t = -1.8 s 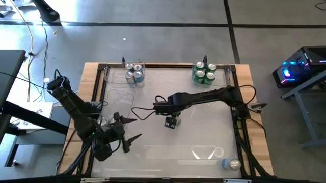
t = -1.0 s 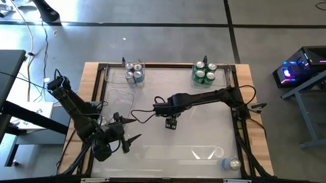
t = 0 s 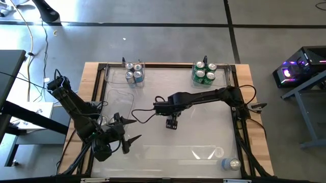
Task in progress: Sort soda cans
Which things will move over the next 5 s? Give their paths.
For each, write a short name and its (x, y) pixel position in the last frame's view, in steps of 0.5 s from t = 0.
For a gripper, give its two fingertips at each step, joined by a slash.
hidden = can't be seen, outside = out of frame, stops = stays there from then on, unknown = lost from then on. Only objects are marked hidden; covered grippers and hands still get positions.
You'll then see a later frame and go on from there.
silver soda can: (172, 117) (172, 117) (172, 117) hidden (172, 117) (172, 117) hidden hidden (111, 108) (108, 110) (106, 111)
robot's left gripper: (137, 121)/(142, 135) (137, 120)/(143, 133) (169, 127)/(171, 142) (176, 110)/(177, 123) (174, 107)/(175, 119) (173, 108)/(174, 119) (172, 110)/(173, 119) (148, 102)/(148, 113) (116, 96)/(118, 106) (108, 105)/(109, 114) (106, 104)/(107, 115)
robot's right gripper: (171, 121)/(173, 109) (170, 114)/(172, 101) (190, 124)/(196, 110) (191, 138)/(198, 124) (199, 126)/(207, 115) (197, 136)/(202, 124) (197, 139)/(203, 127) (196, 140)/(201, 127) (195, 140)/(200, 128) stops

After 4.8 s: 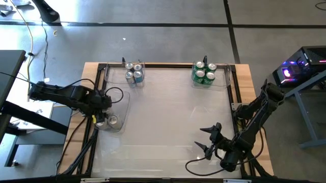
silver soda can with blue band: (231, 164) (231, 164) (231, 164) (231, 164) (231, 164) (232, 164) (228, 163) (221, 161) hidden hidden hidden
robot's left gripper: (107, 105)/(107, 115) (106, 103)/(108, 114) (129, 95)/(132, 107) (149, 102)/(153, 114) (150, 105)/(154, 117) (150, 104)/(154, 115) (150, 103)/(154, 115) (142, 101)/(146, 113) (128, 98)/(134, 109) (121, 100)/(128, 111) (121, 101)/(128, 112)
robot's right gripper: (195, 141)/(200, 129) (195, 141)/(200, 129) (203, 153)/(203, 139) (222, 156)/(228, 144) (229, 163)/(238, 154) (229, 168)/(236, 157) (230, 169)/(236, 158) (202, 158)/(206, 149) (166, 134)/(168, 124) (162, 134)/(164, 124) (159, 129)/(162, 115)

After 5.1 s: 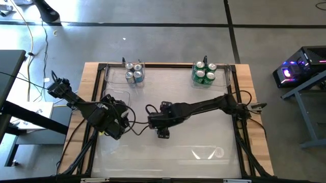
silver soda can with blue band: hidden (159, 132) (159, 132) (159, 132) (159, 131) (158, 131) hidden hidden hidden (116, 110) (116, 112)
robot's left gripper: (121, 101)/(128, 112) (121, 105)/(128, 116) (159, 118)/(162, 132) (159, 120)/(164, 131) (158, 120)/(163, 131) (158, 122)/(162, 133) (157, 121)/(156, 131) (139, 107)/(137, 117) (116, 94)/(118, 104) (116, 103)/(118, 112) (116, 106)/(118, 114)
robot's right gripper: (160, 128)/(162, 113) (182, 121)/(187, 107) (190, 133)/(195, 121) (193, 140)/(197, 127) stops

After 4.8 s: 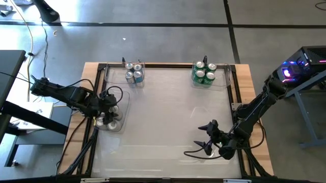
robot's left gripper: (116, 106)/(118, 115) (116, 105)/(118, 114) (116, 108)/(118, 117) (114, 107)/(118, 117) (114, 95)/(119, 105) (131, 81)/(136, 93) (136, 84)/(139, 94) (132, 84)/(133, 92) (127, 88)/(127, 96) (126, 92)/(125, 99) (125, 97)/(125, 100)
robot's right gripper: (194, 141)/(198, 129) (194, 141)/(198, 129) (194, 141)/(198, 128) (194, 141)/(198, 128) (193, 141)/(197, 128) (210, 118)/(216, 108) (218, 104)/(218, 103) (219, 111)/(219, 111) (219, 114)/(219, 114) (207, 107)/(207, 107) (205, 106)/(205, 106)

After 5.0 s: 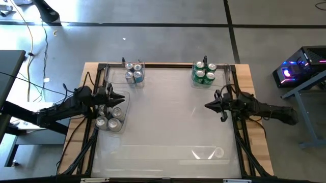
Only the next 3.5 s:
robot's left gripper: (125, 97)/(125, 100) (126, 99)/(126, 99) (129, 104)/(129, 104) stops

